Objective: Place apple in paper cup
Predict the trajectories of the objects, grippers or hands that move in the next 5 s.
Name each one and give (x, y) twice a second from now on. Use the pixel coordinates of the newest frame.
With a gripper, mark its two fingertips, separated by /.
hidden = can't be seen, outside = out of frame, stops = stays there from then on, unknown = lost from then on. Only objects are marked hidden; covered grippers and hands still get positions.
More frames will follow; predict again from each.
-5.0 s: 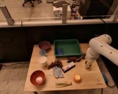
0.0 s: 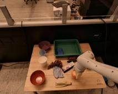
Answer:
red-yellow apple: (75, 74) (73, 74) (71, 73) (69, 73) (67, 72) (65, 72) (63, 71) (61, 71) (59, 70) (57, 70) (55, 69)
robot's right gripper: (77, 75)/(75, 71) (75, 73)/(74, 70) (74, 71)/(73, 69) (72, 70)/(72, 68) (69, 69)/(68, 67) (65, 69)/(64, 67) (63, 68)/(62, 67) (60, 68)/(59, 67) (58, 68)/(57, 66) (56, 68)/(55, 66) (55, 68)/(54, 67)

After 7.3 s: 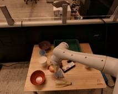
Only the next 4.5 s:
red-yellow apple: (53, 69) (53, 68) (50, 65) (47, 62) (44, 59) (42, 57) (42, 59) (43, 60) stops
robot's right gripper: (53, 68)/(52, 66) (53, 67)/(52, 66) (50, 62)/(49, 62) (45, 58)/(44, 57) (44, 58)/(41, 56) (46, 59)/(38, 53) (47, 59)/(37, 51) stops

